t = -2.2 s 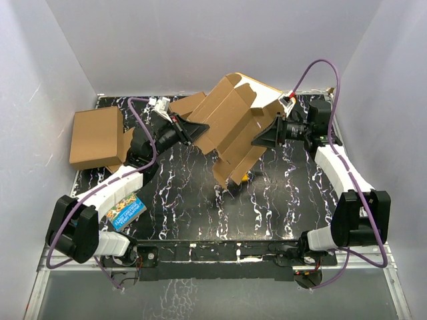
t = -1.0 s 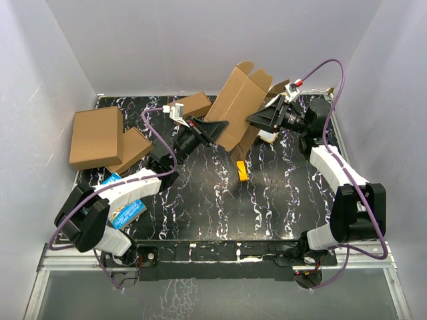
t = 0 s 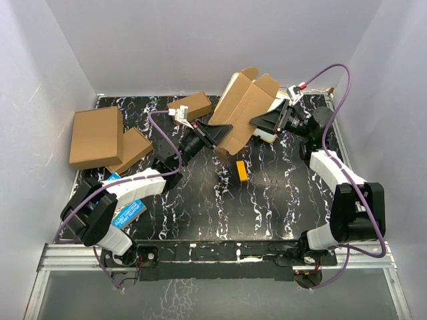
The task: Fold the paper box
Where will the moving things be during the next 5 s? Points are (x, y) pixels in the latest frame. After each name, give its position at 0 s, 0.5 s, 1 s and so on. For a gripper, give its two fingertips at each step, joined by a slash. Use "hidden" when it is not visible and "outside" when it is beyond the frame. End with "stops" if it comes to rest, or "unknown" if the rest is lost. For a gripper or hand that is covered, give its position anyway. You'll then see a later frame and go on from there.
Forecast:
brown cardboard box with flaps: (242, 111) (219, 116) (202, 127) (202, 131) (202, 137) (198, 142) (193, 156) (192, 160) stops
robot's left gripper: (231, 124)/(231, 124) (205, 119)/(205, 119) (181, 127)/(182, 127) (179, 127)/(180, 128) (180, 129)/(181, 129) (175, 138)/(176, 139) (172, 150)/(173, 150) (175, 156)/(176, 157) (175, 156)/(176, 157) (176, 158)/(176, 158) (177, 160)/(178, 160)
robot's right gripper: (251, 119)/(251, 121) (263, 138)/(267, 128) (256, 163)/(260, 145) (253, 146)/(259, 128) (244, 138)/(245, 130) (235, 144)/(235, 142) (230, 151)/(230, 150) (229, 160)/(230, 159) (227, 172)/(229, 162) (244, 148)/(247, 136) (232, 134)/(234, 132)

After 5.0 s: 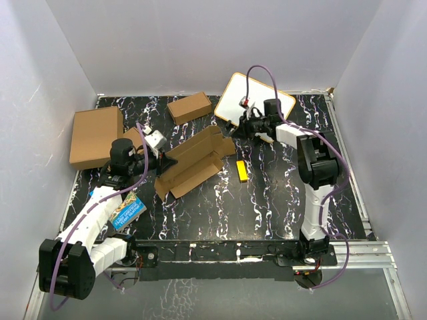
robot's left gripper: (177, 160)/(178, 160) (177, 160)/(178, 161) (178, 161)/(179, 162) (178, 161)/(179, 162) (178, 161)/(179, 162) (178, 163)/(179, 164) (182, 170)/(183, 171) stops
robot's right gripper: (232, 135)/(233, 133) (224, 150)/(225, 145) (220, 160)/(220, 152) (221, 168)/(221, 160) (216, 164)/(218, 156) (217, 167)/(218, 157) (223, 169)/(223, 159) (219, 174)/(220, 163) (217, 168)/(219, 159) (214, 167)/(216, 161) (214, 164)/(215, 161)

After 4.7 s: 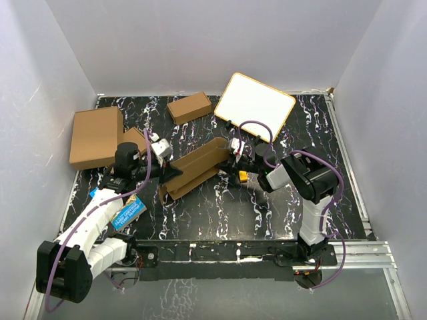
brown cardboard box with flaps: (193, 169) (191, 160) (201, 165) (203, 171) (201, 174) (201, 175) (199, 176) (200, 175) (200, 175) (199, 174) (197, 170)
robot's left gripper: (183, 171)/(183, 172) (181, 161)/(182, 161) (177, 153)/(184, 155) (180, 157)/(186, 156) (183, 160)/(184, 160) (182, 162)/(183, 161) (182, 161)/(183, 161) (183, 161)/(183, 160) (183, 160)/(183, 160) (183, 160)/(183, 160) (182, 154)/(182, 154)
robot's right gripper: (214, 165)/(216, 162) (211, 154)/(211, 151) (220, 155)/(220, 153) (221, 158)/(222, 157) (221, 163)/(222, 160) (224, 169)/(225, 167) (222, 171)/(225, 164) (220, 166)/(224, 160) (222, 166)/(225, 162) (224, 163)/(224, 161) (220, 168)/(226, 156)

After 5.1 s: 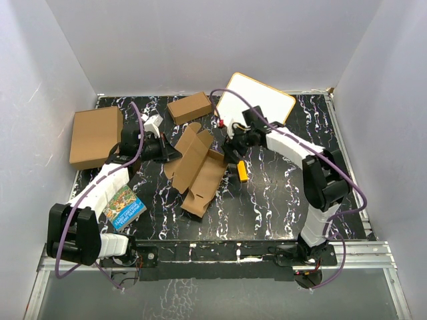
brown cardboard box with flaps: (196, 169) (197, 171) (197, 171) (197, 172) (198, 171) (199, 170) (199, 169) (197, 168) (200, 170) (204, 174) (208, 177)
robot's left gripper: (181, 154)/(182, 154) (181, 156)/(182, 156) (182, 156)/(182, 156) (182, 156)/(183, 156) (182, 156)/(183, 156) (184, 155)/(184, 155) (184, 154)/(185, 154) (182, 152)/(183, 153) (190, 152)/(190, 153) (198, 152)/(198, 153) (205, 155)/(206, 156)
robot's right gripper: (223, 162)/(228, 150) (220, 155)/(221, 154) (220, 160)/(221, 159) (218, 164)/(219, 164) (220, 156)/(221, 153) (218, 164)/(225, 152) (221, 159)/(222, 157) (223, 160)/(230, 148) (247, 156)/(251, 144) (245, 157)/(249, 142) (243, 159)/(247, 144)

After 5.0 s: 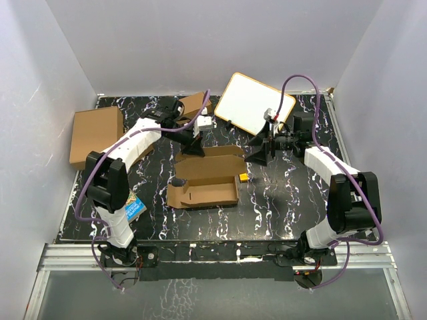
brown cardboard box with flaps: (207, 177) (211, 176) (212, 176) (213, 175) (214, 175) (214, 174) stops
robot's left gripper: (205, 155)/(205, 156) (211, 154)/(211, 155) (211, 154)/(211, 155) (192, 137)/(200, 150) (188, 167)/(189, 167) (185, 175)/(186, 175) (192, 176)/(193, 176) (200, 177)/(201, 177) (190, 174)/(193, 174) (181, 179)/(189, 177) (179, 187)/(190, 183)
robot's right gripper: (244, 159)/(247, 143) (234, 162)/(237, 151) (233, 161)/(233, 160) (236, 162)/(236, 161) stops

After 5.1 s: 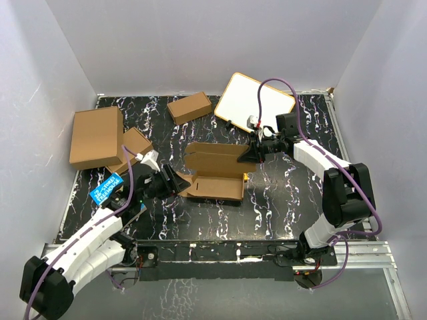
robot's left gripper: (179, 188)/(189, 183) (181, 191)/(189, 186) (182, 193)/(190, 188) (184, 194)/(190, 189) (185, 195)/(186, 195) (190, 192)/(191, 192) (198, 186)/(199, 186) (170, 180)/(180, 179) (181, 184)/(182, 184) (188, 181)/(189, 181) (193, 181)/(195, 180)

